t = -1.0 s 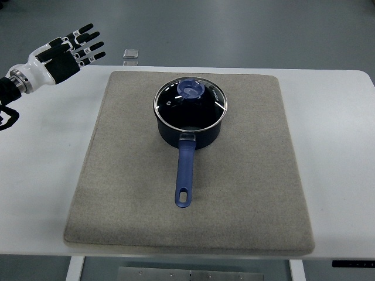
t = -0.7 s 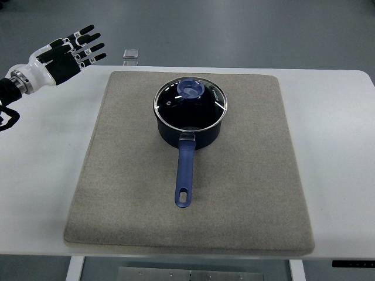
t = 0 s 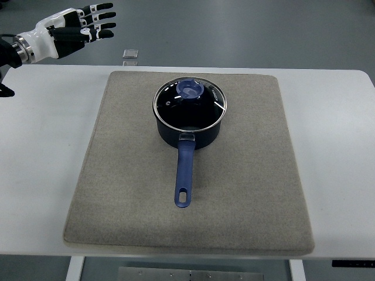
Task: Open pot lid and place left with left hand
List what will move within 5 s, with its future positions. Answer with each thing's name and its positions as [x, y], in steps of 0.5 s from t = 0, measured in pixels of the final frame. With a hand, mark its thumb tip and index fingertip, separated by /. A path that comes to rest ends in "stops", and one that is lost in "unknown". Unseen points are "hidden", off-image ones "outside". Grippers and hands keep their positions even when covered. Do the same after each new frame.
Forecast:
glass pot lid with blue knob: [190, 104] [190, 104] [190, 104] [190, 104] [190, 104] [190, 104] [190, 104] [188, 104] [192, 93] [159, 76] [105, 90]
black and white robot hand: [113, 35]/[112, 5] [131, 63]/[145, 15] [141, 95]/[176, 52] [157, 101]/[199, 65] [169, 103]/[208, 75] [179, 104]/[215, 83] [180, 105]/[208, 88] [179, 105]/[205, 89] [183, 93]/[208, 79] [154, 75]/[174, 62] [101, 88]/[119, 75]

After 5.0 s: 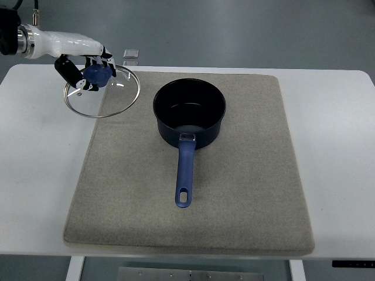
glass pot lid with blue knob: [102, 91] [110, 118] [119, 124] [123, 119] stops
black and white robot hand: [97, 90]/[115, 76] [106, 118]/[121, 105] [113, 125]/[131, 108] [109, 125]/[139, 91] [128, 93]/[137, 44] [123, 66]/[120, 26] [92, 61]/[103, 34] [67, 57]/[89, 38] [68, 53]/[91, 34] [71, 52]/[94, 32] [74, 53]/[97, 32]

